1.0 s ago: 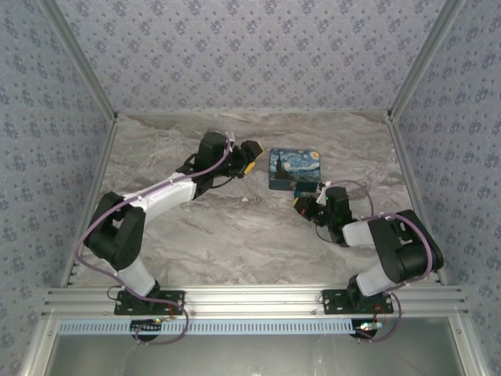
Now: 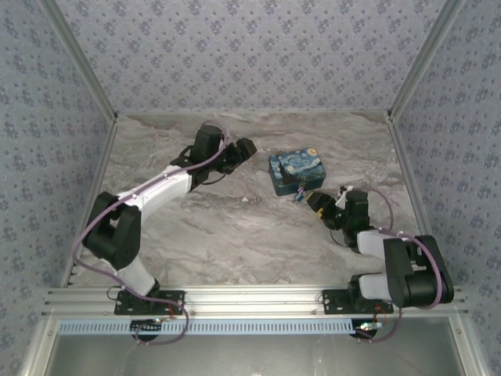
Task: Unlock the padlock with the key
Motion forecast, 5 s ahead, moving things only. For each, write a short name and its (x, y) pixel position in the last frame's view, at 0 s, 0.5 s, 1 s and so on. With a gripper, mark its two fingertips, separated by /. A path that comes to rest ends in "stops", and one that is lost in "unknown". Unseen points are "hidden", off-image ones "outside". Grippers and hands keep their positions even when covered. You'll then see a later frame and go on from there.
small blue padlock: (299, 196) (299, 196) (299, 196) (299, 196) (297, 196) (295, 196) (294, 195) (295, 194) (301, 193) (306, 191) (308, 202)
small silver key: (295, 201) (295, 201) (295, 201) (295, 201) (293, 201) (290, 201) (288, 200) (290, 199) (297, 199) (302, 198) (305, 209)
robot's left gripper: (243, 160)/(255, 150) (261, 171)/(274, 161) (264, 181)/(277, 171) (267, 182)/(279, 172) (268, 182)/(279, 172) (268, 182)/(279, 172) (266, 181)/(278, 172) (266, 181)/(277, 172) (265, 181)/(276, 172) (263, 181)/(275, 171) (250, 157)/(264, 148)
robot's right gripper: (308, 198)/(316, 208) (305, 186)/(316, 197) (298, 184)/(308, 192) (294, 185)/(302, 191) (295, 186)/(300, 189) (296, 188)/(299, 190) (298, 190)/(298, 191) (299, 190)/(299, 190) (306, 188)/(306, 189) (311, 186)/(311, 187) (314, 196)/(314, 196)

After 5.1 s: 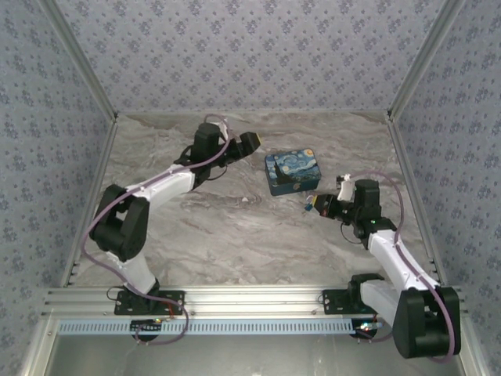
small blue padlock: (308, 205) (303, 232) (299, 246) stops
small silver key: (305, 212) (300, 239) (296, 252) stops
robot's left gripper: (245, 149)/(259, 140) (224, 131)/(243, 128) (215, 132)/(236, 130) (189, 133)/(211, 128) (169, 147)/(195, 146) (155, 167)/(182, 162) (147, 179)/(176, 173) (146, 181)/(175, 177) (146, 183)/(175, 182) (147, 182)/(174, 183) (141, 177)/(167, 175)
robot's right gripper: (313, 200)/(313, 200) (305, 231)/(305, 231) (300, 238)/(301, 238) (306, 215)/(313, 218) (332, 185)/(357, 193) (347, 180)/(376, 185) (347, 191)/(374, 196) (341, 186)/(367, 190) (334, 176)/(361, 178) stops

